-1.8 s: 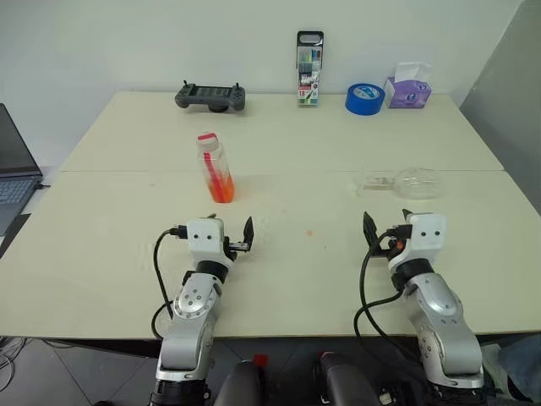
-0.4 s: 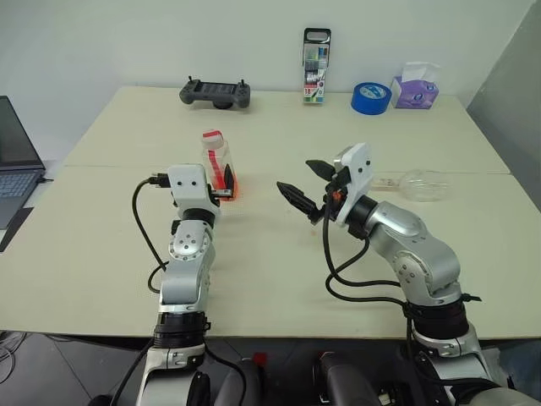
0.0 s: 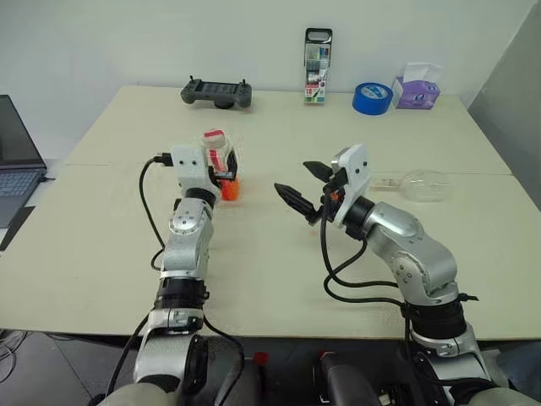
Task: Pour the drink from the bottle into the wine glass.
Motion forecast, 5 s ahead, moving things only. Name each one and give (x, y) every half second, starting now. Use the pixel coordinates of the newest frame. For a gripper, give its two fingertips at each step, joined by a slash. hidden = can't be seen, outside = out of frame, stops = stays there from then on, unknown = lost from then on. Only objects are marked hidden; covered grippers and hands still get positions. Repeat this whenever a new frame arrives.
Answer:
clear plastic bottle of orange drink: (219, 168) (219, 168) (219, 167) (274, 181) (312, 195) (318, 205) (318, 209) (322, 207) (329, 205) stops
white bottle cap with red stripe: (212, 138) (212, 138) (211, 136) (273, 151) (315, 165) (322, 175) (323, 178) (327, 177) (333, 175) stops
left gripper: (198, 151)/(233, 148) (201, 148)/(237, 147) (205, 145)/(228, 145) (262, 158)/(286, 171) (300, 171)/(325, 191) (307, 179)/(333, 199) (309, 182)/(335, 202) (313, 182)/(339, 203) (319, 180)/(345, 204) stops
right gripper: (274, 184)/(303, 162) (274, 185)/(303, 163) (278, 171)/(309, 149) (296, 176)/(329, 153) (304, 176)/(339, 155) (302, 175)/(334, 159) (306, 179)/(328, 166) (309, 186)/(327, 165) (313, 196)/(329, 161) (310, 186)/(342, 162) (313, 177)/(344, 164)

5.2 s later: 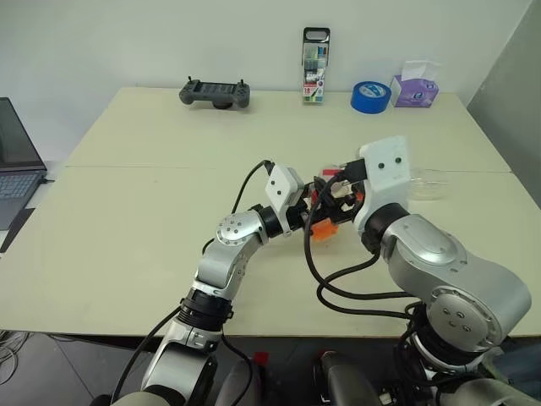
clear plastic bottle of orange drink: (326, 206) (340, 203) (344, 205) (335, 205) (339, 208) (341, 206) (340, 209) (339, 207) (339, 208) (343, 211) (345, 213)
white bottle cap with red stripe: (332, 176) (346, 174) (352, 176) (342, 176) (345, 178) (346, 176) (345, 178) (343, 178) (344, 178) (348, 181) (351, 183)
left gripper: (319, 181)/(342, 204) (331, 179)/(356, 200) (336, 181)/(364, 202) (326, 181)/(351, 204) (330, 183)/(355, 205) (332, 182)/(357, 203) (332, 184)/(360, 203) (331, 184)/(358, 205) (331, 184)/(357, 205) (336, 187)/(361, 207) (338, 189)/(363, 209)
right gripper: (314, 177)/(340, 166) (327, 180)/(349, 162) (334, 190)/(346, 162) (313, 187)/(339, 152) (319, 171)/(355, 154) (322, 175)/(345, 160) (324, 189)/(330, 169) (308, 201)/(313, 163) (306, 173)/(326, 143) (312, 178)/(341, 152) (322, 182)/(350, 158)

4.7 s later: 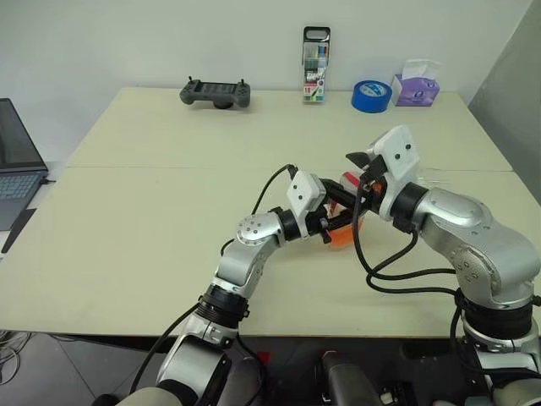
clear plastic bottle of orange drink: (346, 213) (344, 213) (343, 213) (343, 211) (344, 207) (342, 209) (331, 207) (255, 179) (205, 166) (183, 162) (181, 162)
white bottle cap with red stripe: (352, 183) (351, 183) (350, 183) (350, 181) (351, 177) (385, 154) (393, 149) (358, 142) (347, 135) stops
left gripper: (339, 189)/(364, 209) (337, 189)/(363, 209) (335, 189)/(361, 209) (335, 187)/(361, 207) (334, 184)/(362, 203) (335, 186)/(363, 204) (323, 185)/(351, 199) (244, 160)/(270, 165) (191, 147)/(215, 148) (167, 153)/(195, 153) (162, 177)/(198, 179)
right gripper: (317, 179)/(346, 156) (324, 184)/(353, 160) (331, 188)/(360, 164) (331, 185)/(359, 164) (333, 181)/(356, 165) (353, 155)/(365, 148) (383, 201)/(388, 198) (370, 206)/(374, 204) (298, 201)/(315, 183) (245, 201)/(271, 170) (262, 205)/(288, 175)

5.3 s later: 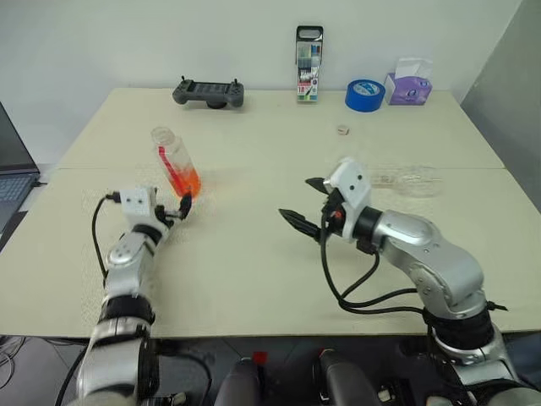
clear wine glass: (404, 184) (404, 184) (404, 183) (405, 179) (388, 168) (305, 149) (302, 166) (299, 184) stops
left gripper: (156, 188)/(190, 191) (234, 203)/(264, 214) (285, 201)/(313, 221) (282, 210)/(308, 230) (271, 207)/(298, 227) (233, 219)/(263, 240) (229, 226)/(259, 246) (225, 232)/(255, 253) (235, 230)/(265, 250) (218, 215)/(253, 226) (187, 183)/(225, 188)
right gripper: (278, 209)/(304, 180) (343, 169)/(370, 164) (381, 163)/(387, 162) (381, 162)/(389, 160) (368, 166)/(384, 163) (287, 165)/(305, 168) (286, 180)/(301, 182) (285, 195)/(298, 195) (282, 204)/(319, 189) (325, 228)/(346, 195) (326, 171)/(341, 123)

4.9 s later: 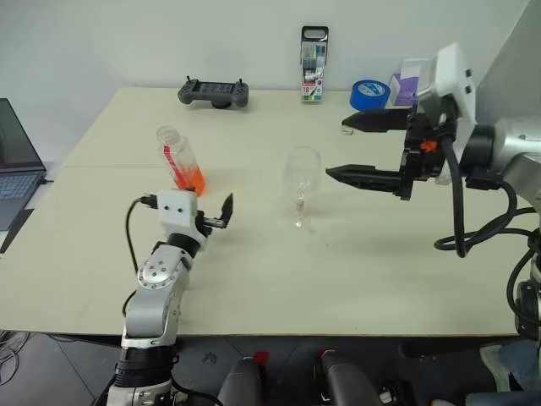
clear plastic bottle of orange drink: (181, 162) (181, 162) (181, 162) (181, 162) (183, 162) (206, 140) (244, 105) (265, 104) (273, 106) stops
left gripper: (194, 189)/(232, 193) (155, 163)/(195, 167) (150, 148)/(189, 153) (160, 143)/(197, 147) (168, 142)/(197, 144) (198, 128)/(218, 120) (244, 106)/(256, 82) (273, 114)/(285, 87) (283, 120)/(297, 92) (285, 125)/(301, 96) (285, 127)/(301, 98)
right gripper: (325, 171)/(341, 123) (326, 171)/(337, 123) (326, 172)/(336, 125) (323, 175)/(334, 127) (324, 182)/(335, 135) (332, 185)/(353, 147) (347, 187)/(384, 163) (336, 196)/(376, 175) stops

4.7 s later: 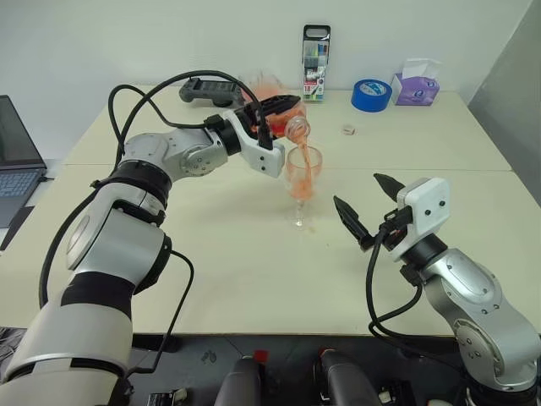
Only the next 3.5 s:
clear plastic bottle of orange drink: (274, 107) (273, 107) (273, 107) (261, 100) (205, 108) (175, 144) (181, 163) (180, 165)
left gripper: (285, 127)/(301, 97) (284, 127)/(301, 98) (284, 127)/(300, 98) (266, 108)/(284, 85) (194, 89)/(223, 91) (160, 124)/(185, 125) (165, 142)/(189, 144) (157, 146)/(192, 149)
right gripper: (334, 195)/(374, 174) (331, 198)/(370, 176) (328, 200)/(367, 177) (311, 181)/(348, 152) (275, 155)/(308, 121) (249, 168)/(276, 139) (241, 167)/(268, 136) (244, 164)/(271, 133)

